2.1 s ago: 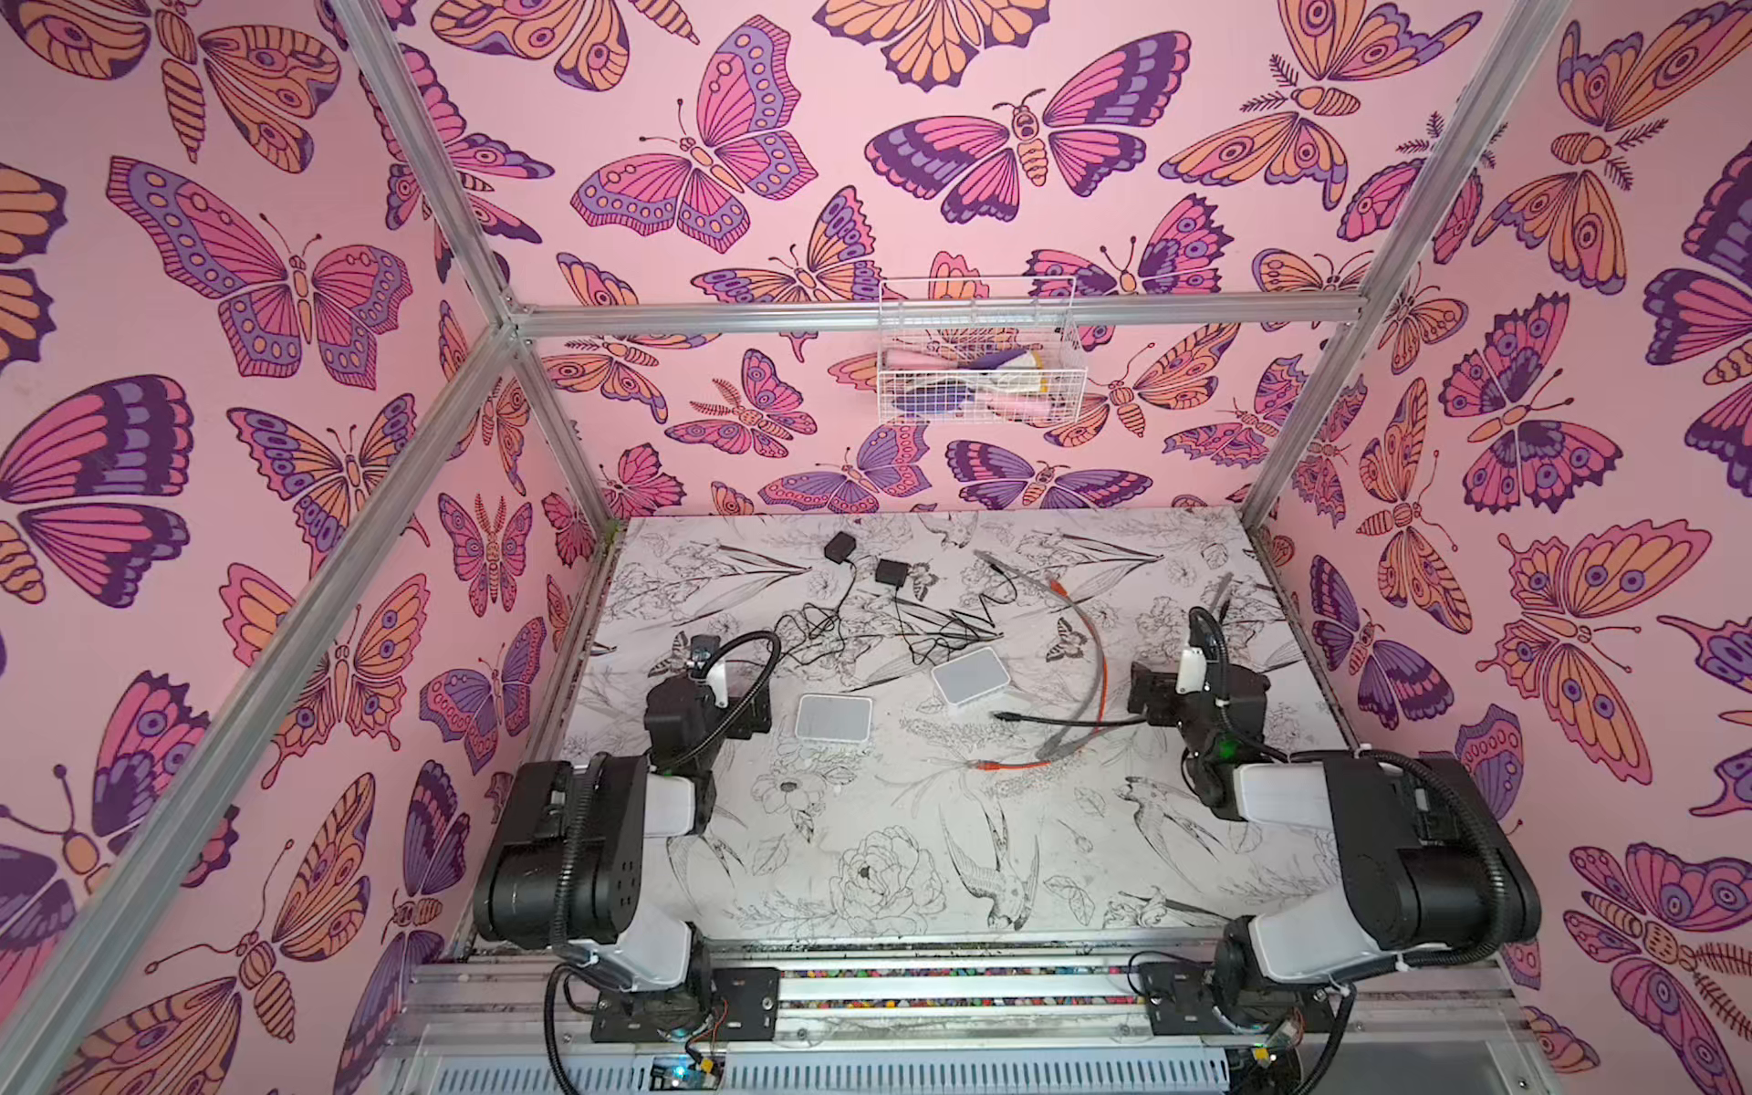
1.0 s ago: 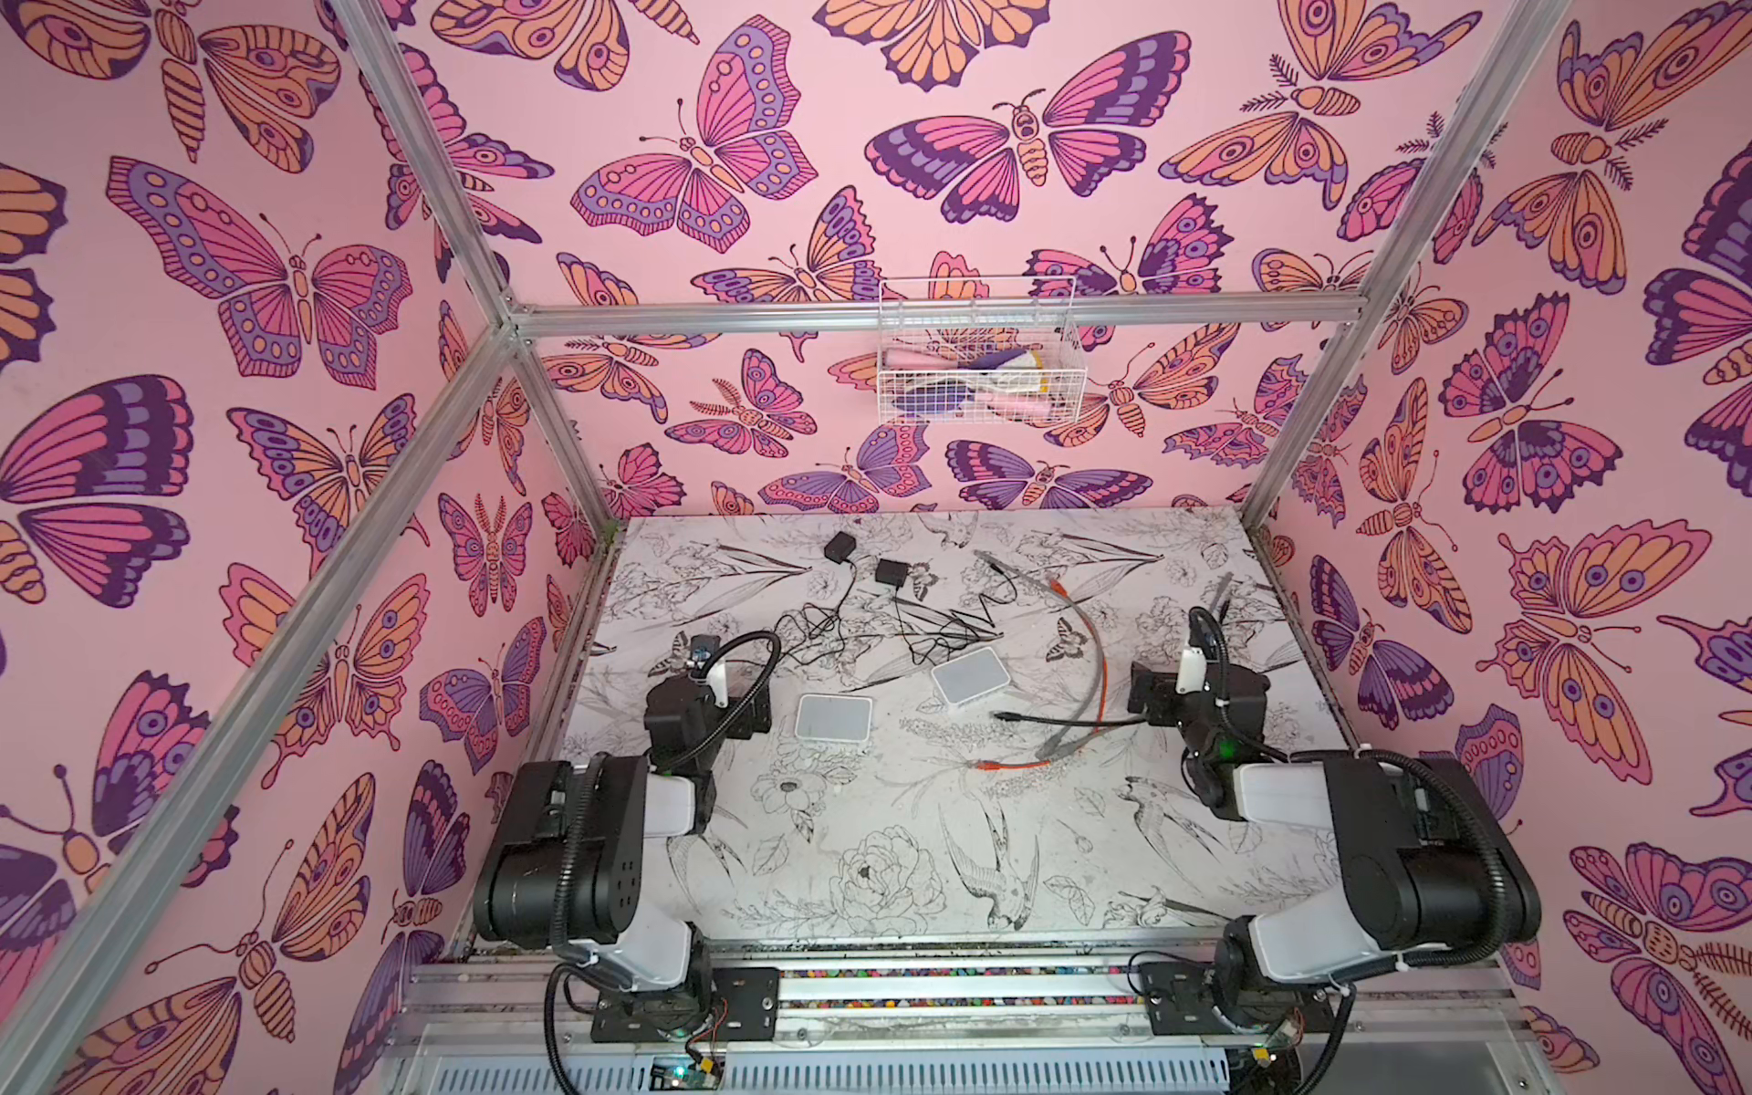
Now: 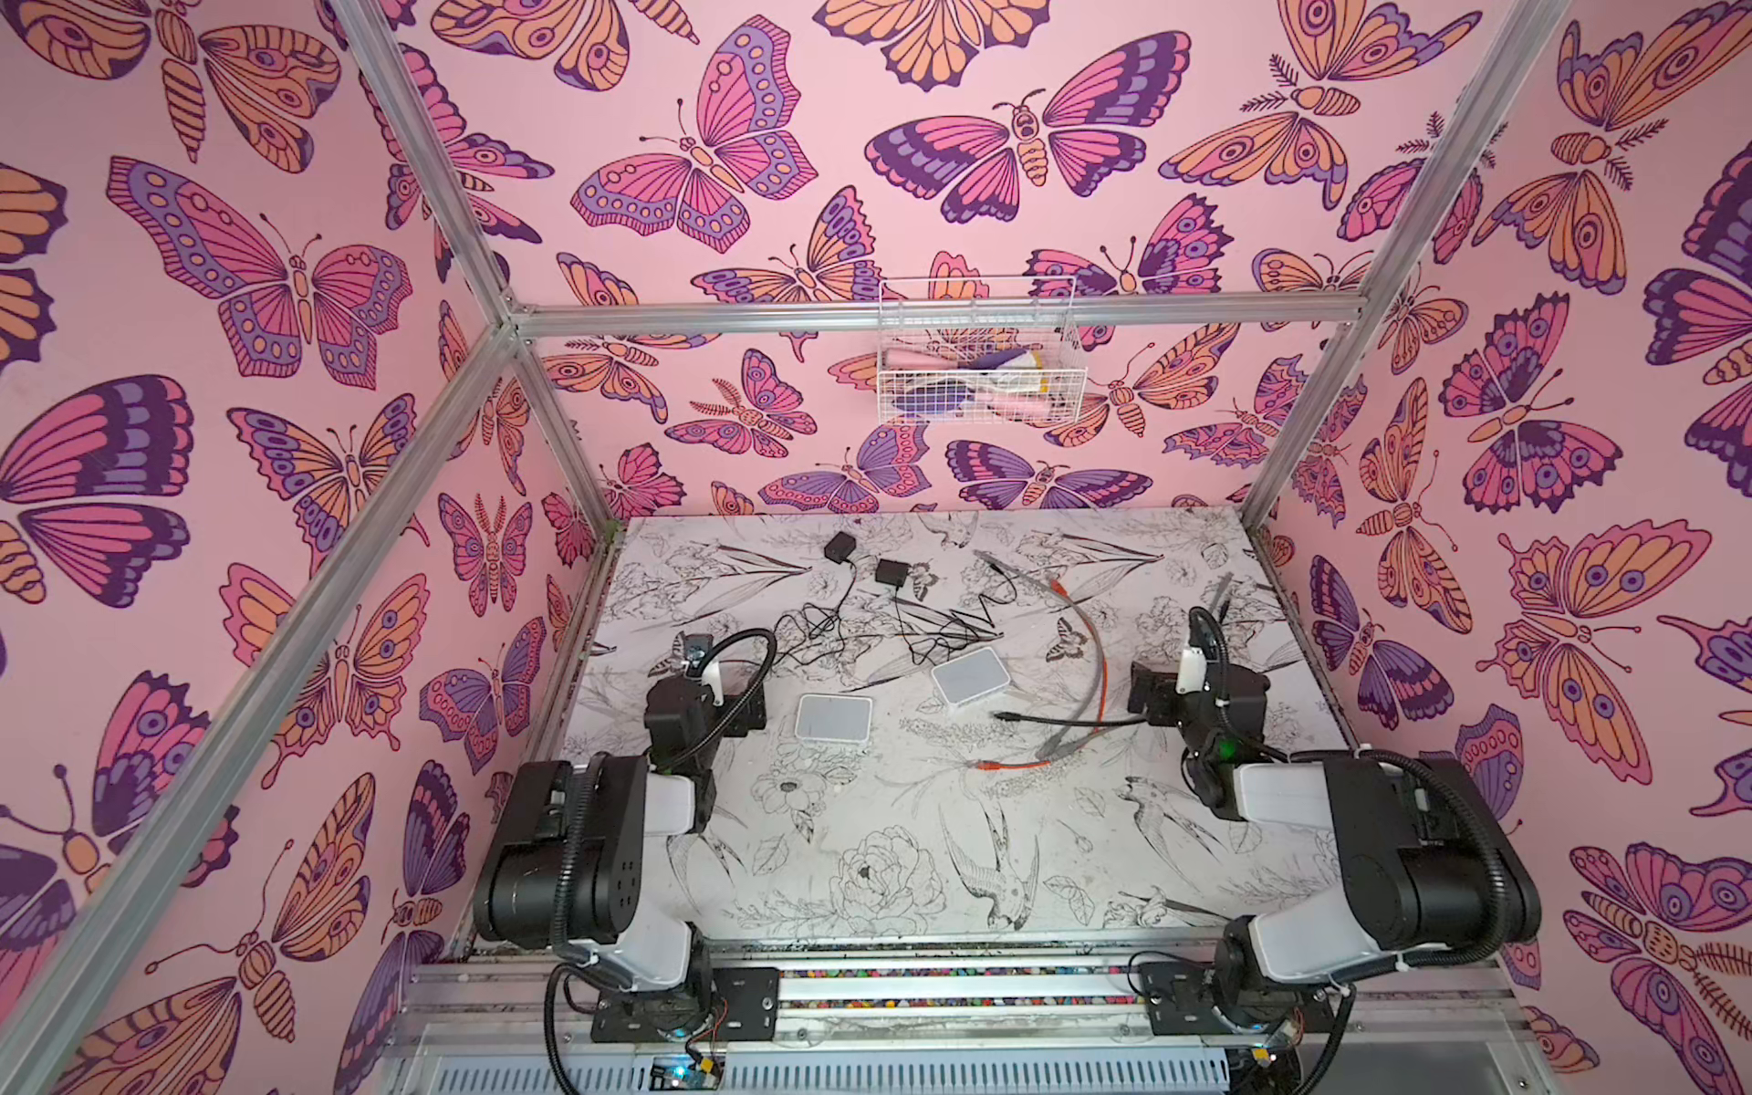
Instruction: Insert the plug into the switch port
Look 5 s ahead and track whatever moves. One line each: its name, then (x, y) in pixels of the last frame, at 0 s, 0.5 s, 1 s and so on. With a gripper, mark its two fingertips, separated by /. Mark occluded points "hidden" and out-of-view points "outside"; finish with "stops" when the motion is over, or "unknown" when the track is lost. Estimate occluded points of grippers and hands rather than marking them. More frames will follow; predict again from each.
robot's left gripper: (693, 674)/(758, 675) (674, 655)/(744, 649) (675, 621)/(738, 600) (710, 635)/(762, 618) (720, 651)/(769, 635) (752, 667)/(798, 653) (806, 676)/(848, 662) (758, 698)/(795, 687) (757, 716)/(788, 707) (764, 714)/(781, 710) (780, 706)/(781, 705)
robot's right gripper: (1134, 667)/(1200, 670) (1137, 663)/(1204, 666) (1109, 620)/(1162, 635) (1068, 674)/(1108, 676) (1066, 677)/(1104, 678) (1066, 678)/(1102, 679) (1067, 678)/(1103, 679) (1067, 683)/(1101, 685) stops

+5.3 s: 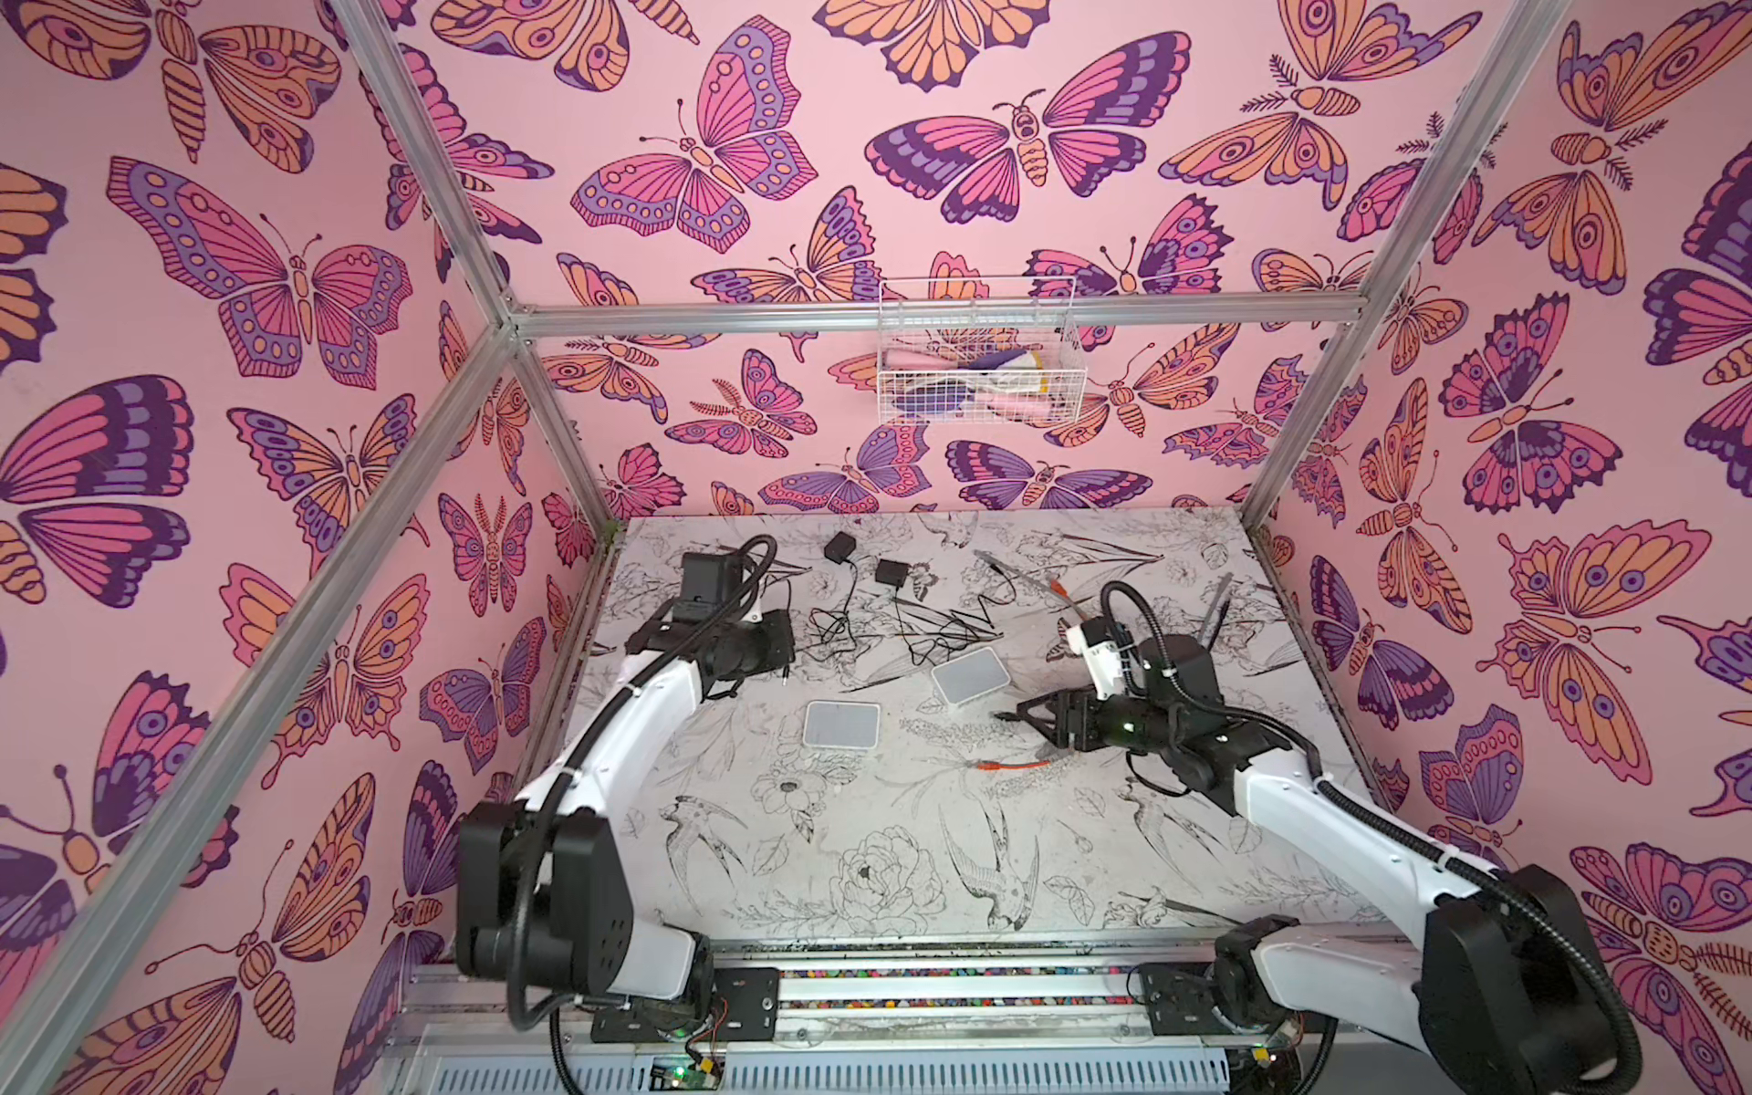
black power adapter cord with plug: (835, 630) (851, 635) (865, 635) (865, 635) (865, 635) (875, 632) (899, 626) (910, 629) stops
robot's left gripper: (789, 645)/(790, 645) (850, 656)/(851, 656) (871, 668)/(871, 667) (873, 669)/(873, 669) (874, 670)/(875, 670) (856, 679)/(884, 671) (813, 703)/(861, 700) (833, 673)/(878, 676) (824, 726)/(867, 727) (821, 716)/(869, 720) (861, 780)/(891, 795)
robot's right gripper: (1020, 709)/(1048, 705) (943, 739)/(957, 722) (902, 726)/(914, 709) (880, 699)/(892, 686) (867, 695)/(875, 685) (872, 697)/(873, 695) (982, 631)/(985, 630) (1005, 678)/(1008, 677) (1011, 680)/(1014, 679) stops

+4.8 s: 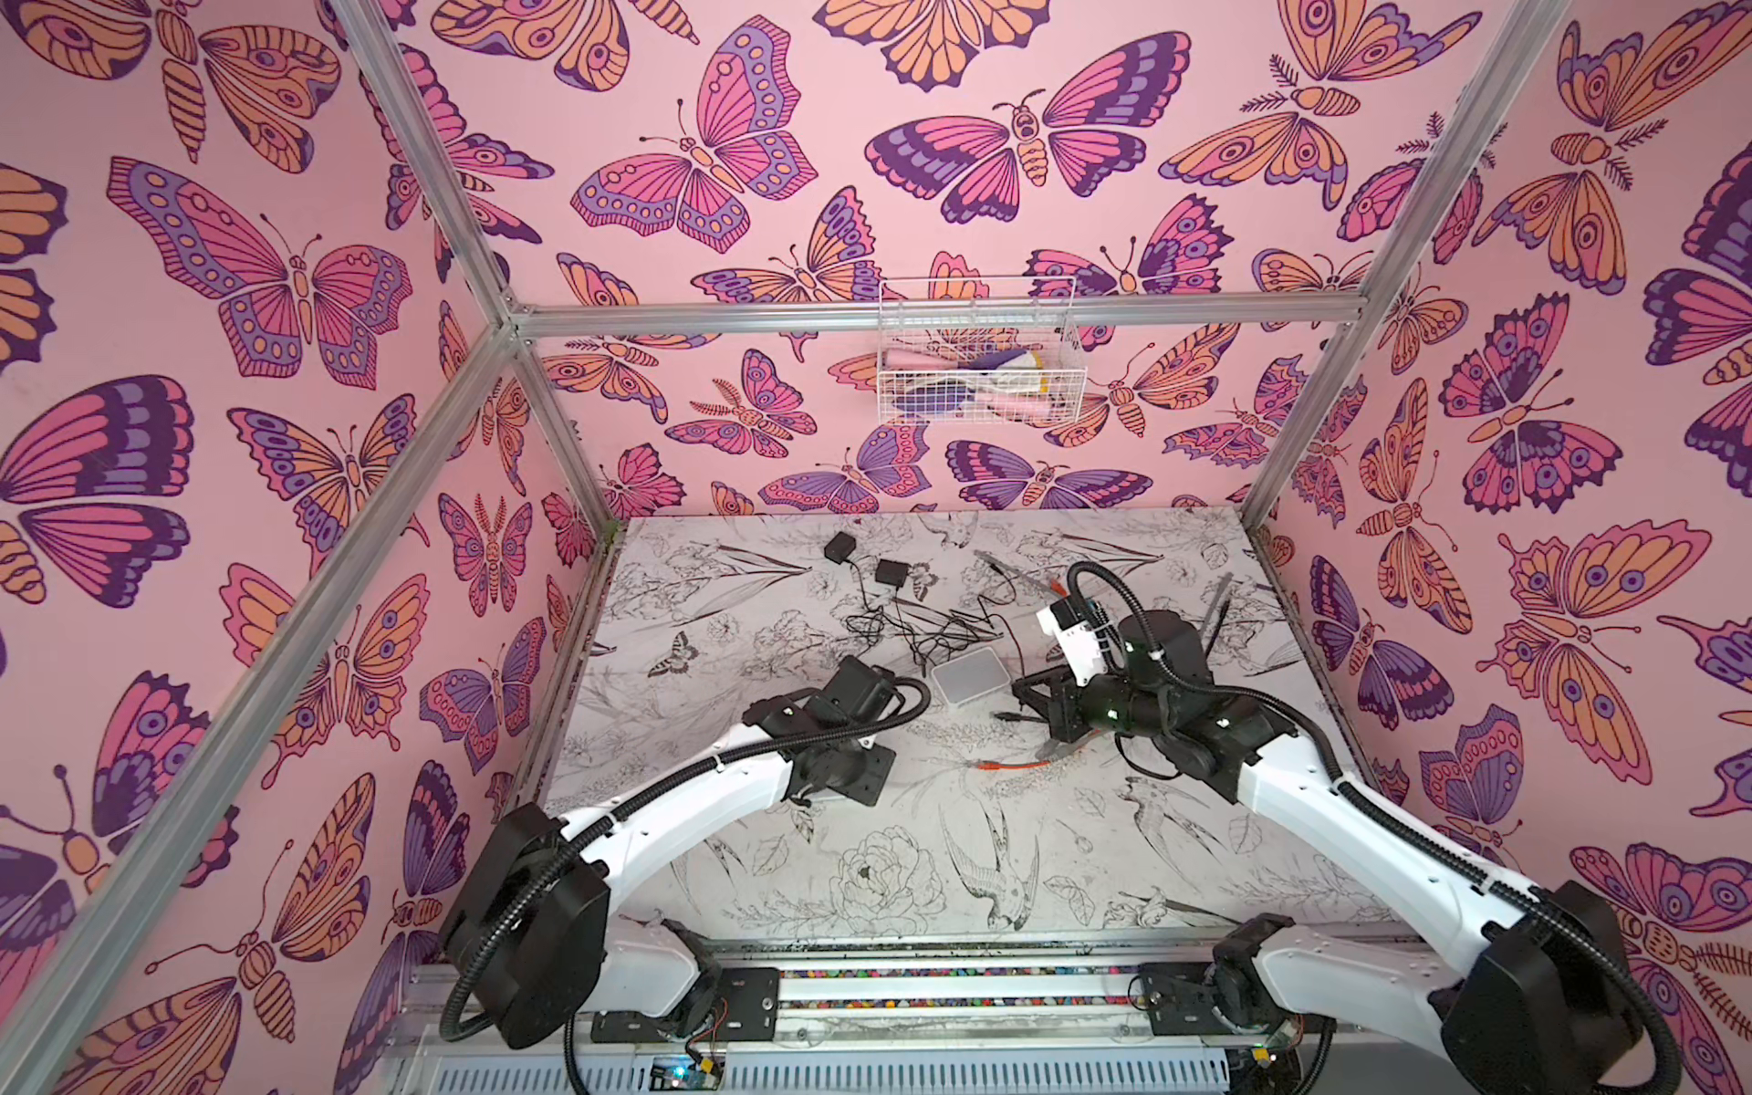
small white network switch: hidden (840, 728) (840, 728) (839, 734) (837, 741) (841, 746) (862, 740) (886, 758) (906, 784) stops
robot's left gripper: (846, 759)/(880, 775) (859, 816)/(889, 829) (863, 787)/(891, 796) (831, 702)/(876, 710) (791, 728)/(847, 731) (810, 745)/(866, 756) (822, 745)/(862, 755) (884, 749)/(920, 781) (901, 765)/(927, 816) stops
robot's right gripper: (1015, 688)/(1018, 687) (1015, 688)/(1018, 687) (1017, 687)/(1019, 686) (1017, 690)/(1021, 689) (1016, 691)/(1019, 689) (1015, 692)/(1018, 690) (1013, 691)/(1016, 690) (995, 692)/(997, 690) (962, 698)/(963, 696) (930, 732)/(930, 728) (924, 739)/(924, 735)

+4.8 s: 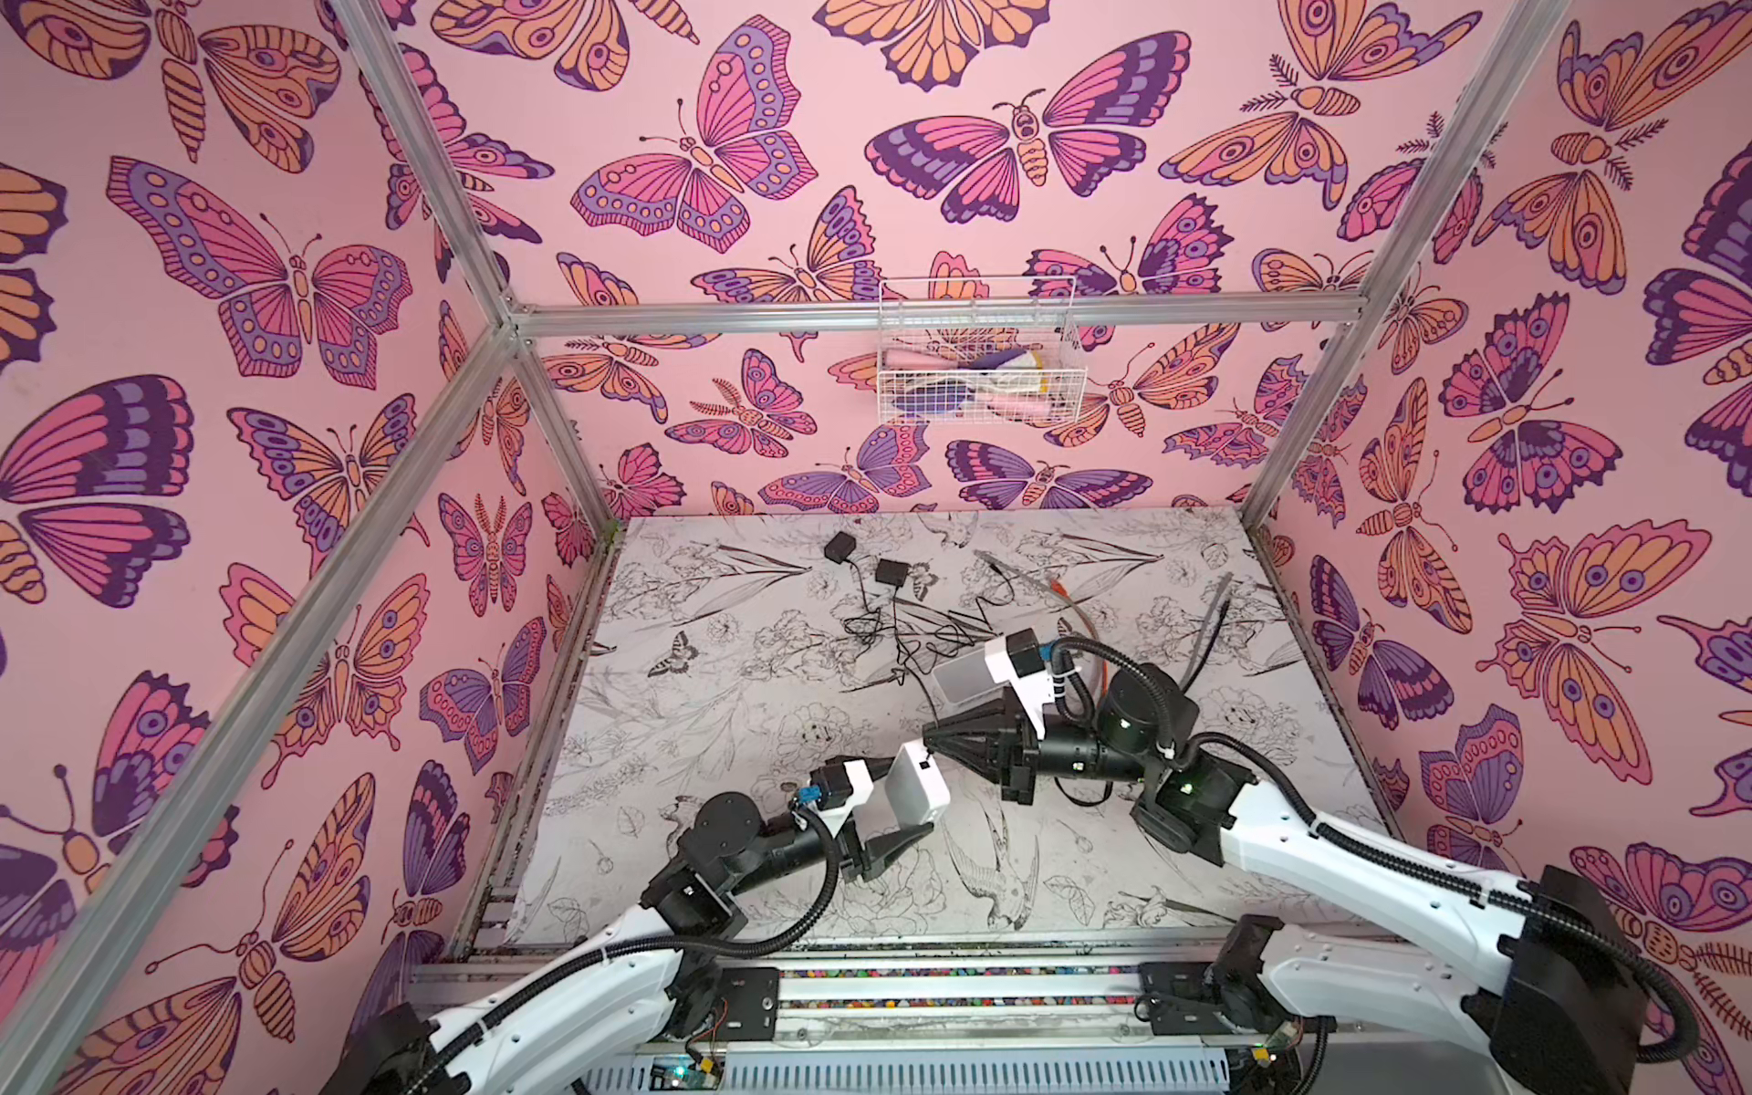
robot's right gripper: (926, 738)/(926, 734) (923, 738)/(924, 734) (921, 750)/(922, 746) (918, 750)/(919, 746) (914, 747)/(916, 743) (906, 741)/(908, 737) (903, 741)/(904, 738) (895, 740)/(897, 737) (890, 743)/(892, 739) (894, 752)/(902, 732) (930, 764)/(940, 724)

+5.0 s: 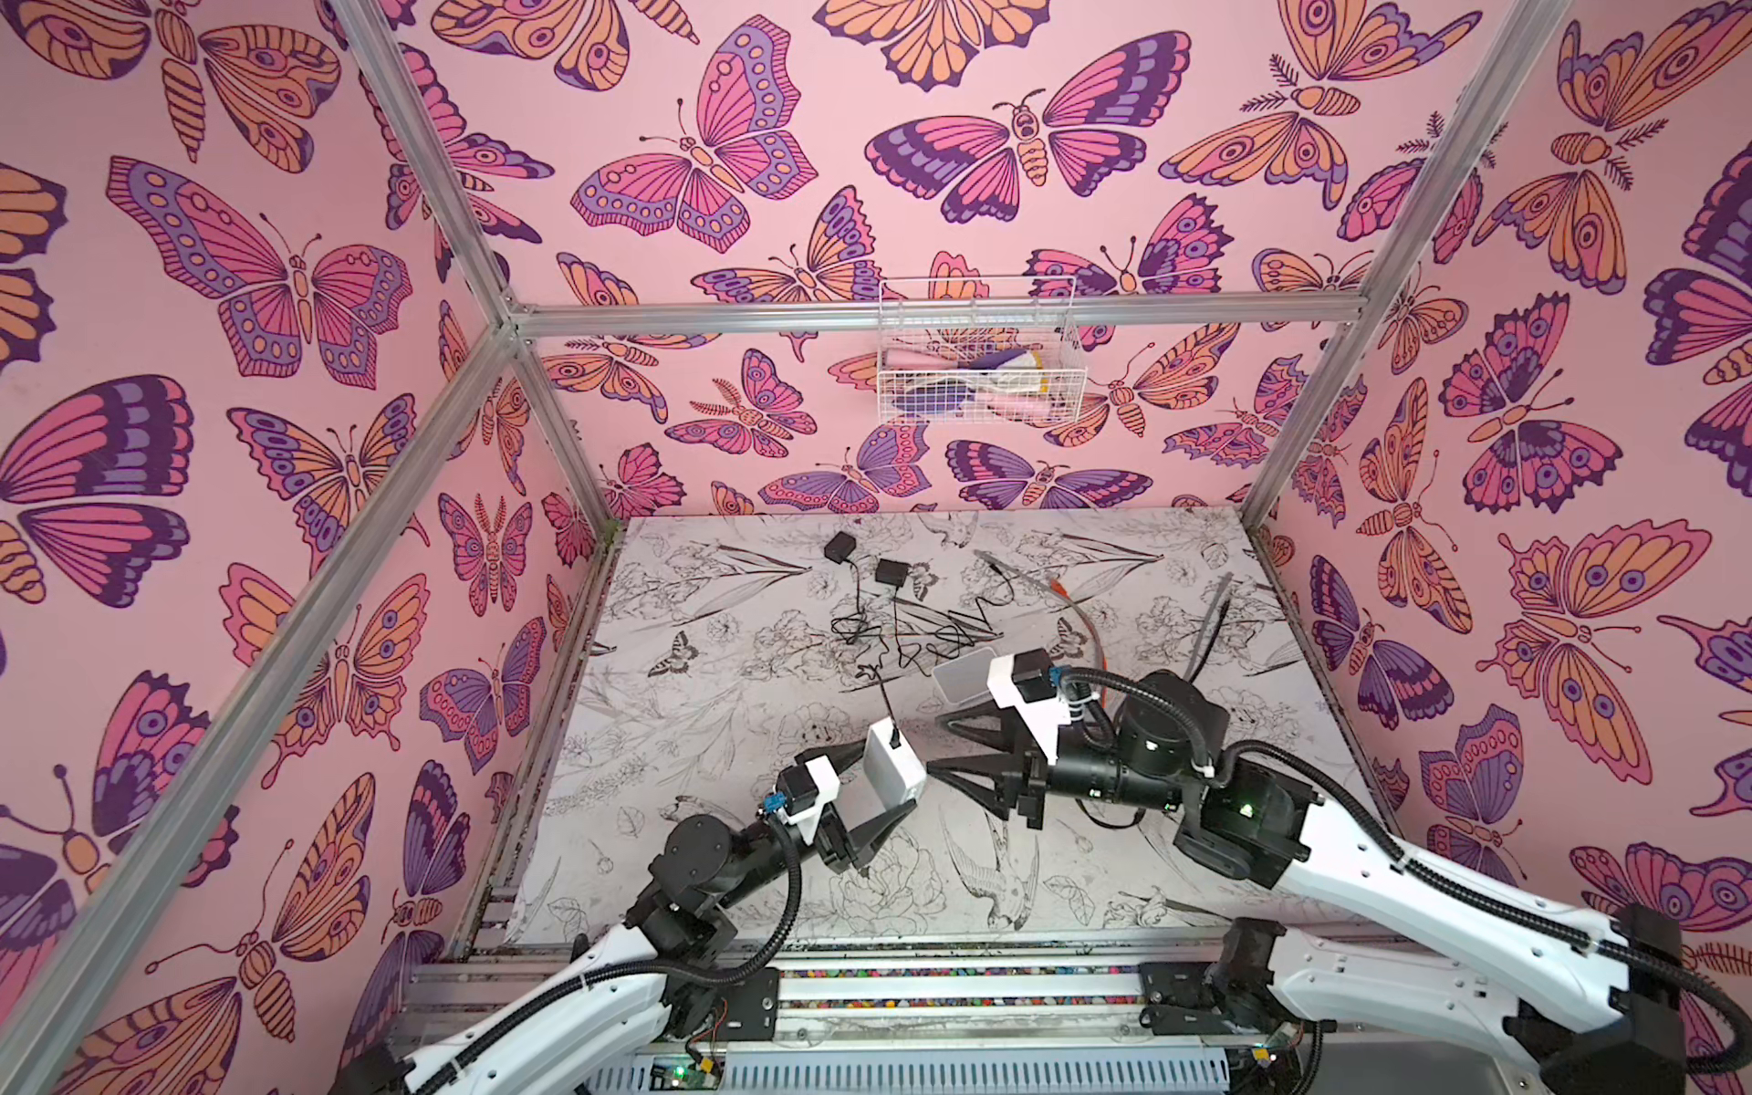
small white network switch: (890, 766) (880, 773) (867, 782) (855, 791) stops
robot's left gripper: (880, 742)/(911, 795) (871, 725)/(909, 763) (856, 761)/(900, 779) (828, 781)/(874, 787) (815, 786)/(882, 793) (806, 759)/(874, 762) (787, 739)/(852, 736) (791, 736)/(852, 738) (795, 735)/(851, 740) (799, 735)/(845, 739) (813, 731)/(853, 738)
robot's right gripper: (928, 765)/(937, 725) (945, 737)/(965, 705) (997, 719)/(1023, 698) (990, 773)/(1010, 749) (979, 781)/(997, 756) (992, 774)/(1008, 753) (987, 779)/(1000, 760) (985, 770)/(995, 755) (985, 767)/(995, 751) (991, 760)/(991, 759) (1012, 690)/(1014, 688)

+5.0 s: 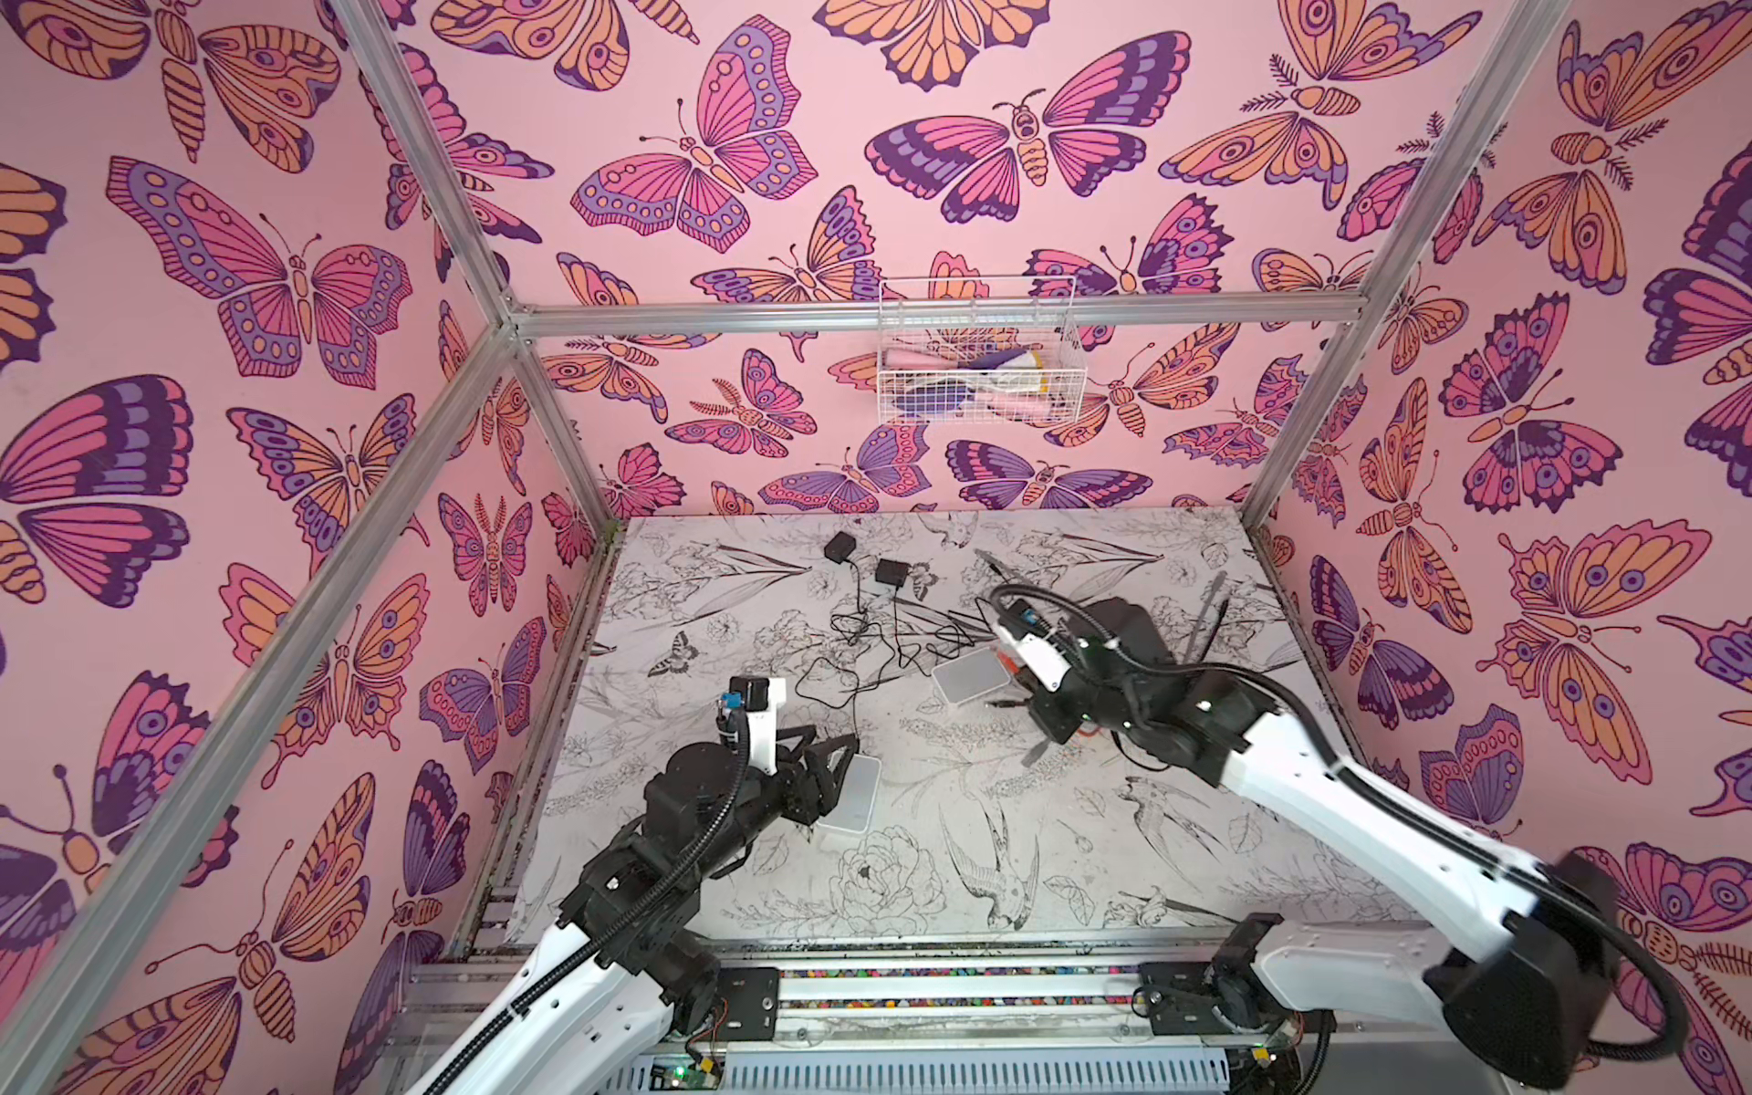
orange-red ethernet cable: (1079, 698) (1106, 660) (1135, 645) (1164, 630) (1184, 668) (1160, 718) (1130, 730) (1117, 739) (1114, 739) (1111, 739) (1085, 760)
robot's left gripper: (814, 730)/(854, 738) (829, 720)/(862, 731) (831, 717)/(861, 727) (830, 716)/(858, 727) (830, 714)/(856, 725) (868, 723)/(890, 732) (939, 721)/(960, 733) (985, 715)/(1008, 730) (1010, 718)/(1032, 731) (1022, 723)/(1028, 726) (988, 725)/(993, 730)
robot's right gripper: (1017, 679)/(1019, 677) (1083, 615)/(1085, 613) (1170, 532)/(1172, 532) (1164, 562)/(1167, 562) (1178, 599)/(1181, 599) (1105, 698)/(1108, 697) (1055, 727)/(1057, 725) (1039, 734)/(1041, 733) (1031, 741)/(1033, 740) (1027, 744)/(1028, 742) (1018, 760)/(1036, 735)

